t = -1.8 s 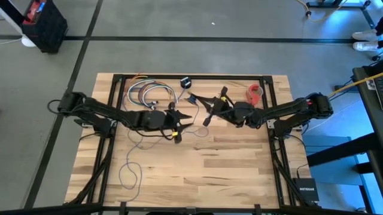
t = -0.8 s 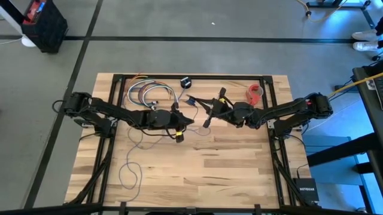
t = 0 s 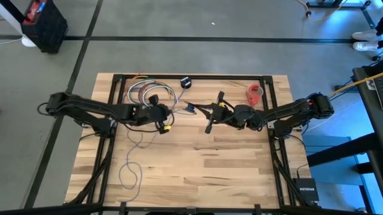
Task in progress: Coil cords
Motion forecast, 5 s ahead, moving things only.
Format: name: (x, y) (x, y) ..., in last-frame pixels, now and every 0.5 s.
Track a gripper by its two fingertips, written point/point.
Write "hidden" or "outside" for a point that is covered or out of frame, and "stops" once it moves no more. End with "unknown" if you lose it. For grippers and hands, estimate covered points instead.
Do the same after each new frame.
blue cord spool: (190, 108) (190, 109) (190, 109) (190, 109) (190, 109) (189, 110) (188, 110) (184, 108) (180, 106) stops
robot's left gripper: (172, 110)/(172, 111) (167, 110)/(167, 111) (177, 114)/(178, 120) (195, 126)/(195, 132) (195, 128)/(195, 130) (194, 117)/(194, 117) (178, 109)/(178, 109) (171, 104)/(171, 105) (185, 112)/(185, 112) (185, 115)/(185, 116) (174, 118)/(175, 124)
robot's right gripper: (195, 106)/(195, 106) (195, 107)/(195, 106) (195, 106)/(195, 106) (195, 106)/(195, 106) (195, 106)/(195, 106) (194, 107)/(195, 107) (194, 110)/(194, 109) (190, 108)/(190, 107) (185, 103)/(185, 103) stops

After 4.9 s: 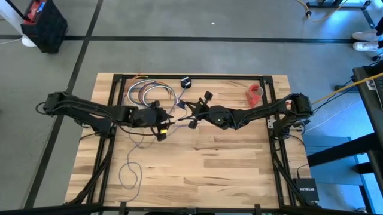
blue cord spool: (181, 104) (181, 104) (181, 104) (180, 112) (179, 112) (179, 111) (178, 108) (176, 103) (178, 98) (180, 93) (186, 87)
robot's left gripper: (174, 117)/(175, 122) (175, 118)/(177, 123) (177, 120)/(177, 121) (173, 114)/(173, 114) (166, 110)/(166, 110) (181, 115)/(181, 115) (188, 117)/(188, 117) (188, 116)/(188, 117) (188, 117)/(188, 117) (187, 118)/(187, 118) (178, 124)/(178, 124)
robot's right gripper: (185, 102)/(186, 102) (186, 102)/(186, 102) (185, 102)/(185, 102) (183, 112)/(183, 112) (186, 113)/(186, 113) (184, 108)/(185, 107) (184, 105)/(184, 105) (181, 100)/(181, 100) (183, 93)/(183, 93) (186, 89)/(186, 89) (194, 83)/(194, 83)

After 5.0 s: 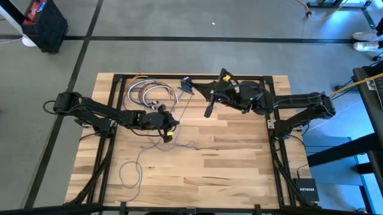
blue cord spool: (186, 87) (199, 80) (205, 75) (201, 80) (193, 86) (185, 91) (184, 93) (184, 93) (183, 95) (185, 102) (187, 111)
robot's left gripper: (178, 124)/(178, 124) (167, 127)/(167, 127) (167, 127)/(167, 128) (175, 121)/(176, 127) (187, 119)/(188, 125) (194, 118)/(194, 124) (194, 123)/(193, 129) (194, 123)/(193, 129) (194, 126)/(194, 127) (185, 115)/(185, 115) (175, 115)/(175, 115)
robot's right gripper: (194, 83)/(194, 83) (207, 76)/(207, 75) (209, 74)/(209, 74) (207, 79)/(207, 78) (199, 85)/(199, 84) (190, 89)/(191, 89) (189, 90)/(189, 90) (188, 90)/(189, 90) (188, 91)/(188, 91) (191, 107)/(192, 106) (196, 112)/(196, 112)

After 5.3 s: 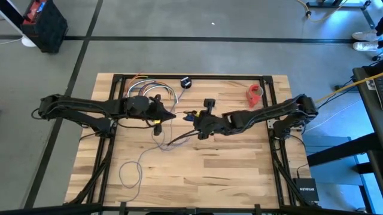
blue cord spool: (189, 116) (181, 111) (179, 107) (181, 107) (190, 102) (190, 103) (190, 104) (190, 104) (190, 107) (189, 116) (184, 108)
robot's left gripper: (176, 116)/(176, 117) (187, 125)/(187, 125) (189, 122)/(189, 122) (189, 121)/(189, 122) (188, 123)/(188, 123) (188, 123)/(188, 125) (187, 121)/(187, 127) (190, 123)/(190, 127) (187, 120)/(187, 120) (172, 110)/(172, 110) (178, 117)/(178, 117)
robot's right gripper: (194, 113)/(194, 113) (185, 108)/(185, 108) (183, 102)/(183, 102) (186, 103)/(186, 103) (195, 100)/(196, 99) (196, 101)/(196, 100) (196, 101)/(196, 101) (195, 101)/(196, 101) (195, 104)/(195, 104) (192, 113)/(192, 113) (187, 104)/(187, 104)

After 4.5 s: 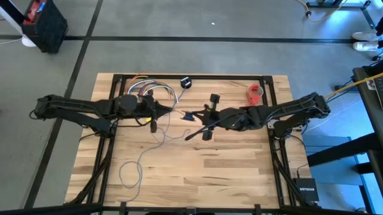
blue cord spool: (189, 116) (184, 108) (179, 106) (181, 100) (185, 101) (188, 109) (190, 109) (191, 107) stops
robot's left gripper: (172, 110)/(172, 110) (178, 117)/(178, 117) (188, 120)/(189, 120) (188, 120)/(188, 121) (186, 122)/(186, 122) (177, 115)/(177, 115) (178, 117)/(178, 117) (165, 112)/(165, 118) (183, 111)/(183, 118) (186, 108)/(187, 113) (182, 105)/(184, 111)
robot's right gripper: (192, 113)/(192, 113) (187, 104)/(187, 104) (182, 105)/(182, 104) (186, 98)/(186, 98) (191, 96)/(191, 96) (194, 110)/(194, 109) (193, 104)/(193, 104) (197, 99)/(198, 99) (197, 101)/(197, 101) stops

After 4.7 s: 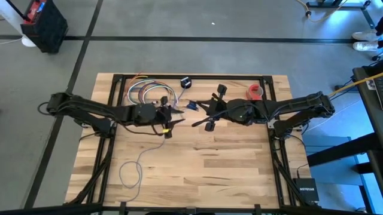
blue cord spool: (192, 106) (192, 106) (189, 107) (185, 107) (180, 107) (177, 103) (176, 98) (180, 99) stops
robot's left gripper: (184, 111)/(185, 117) (183, 107)/(184, 113) (183, 109)/(183, 110) (171, 103)/(171, 103) (178, 113)/(178, 113) (185, 119)/(185, 119) (184, 120)/(184, 120) (183, 119)/(183, 120) (177, 115)/(177, 122) (188, 122)/(187, 130) (188, 125)/(188, 126)
robot's right gripper: (196, 103)/(196, 102) (196, 103)/(196, 103) (196, 104)/(196, 103) (193, 107)/(193, 106) (186, 104)/(186, 104) (181, 100)/(181, 100) (181, 97)/(181, 97) (186, 98)/(186, 97) stops

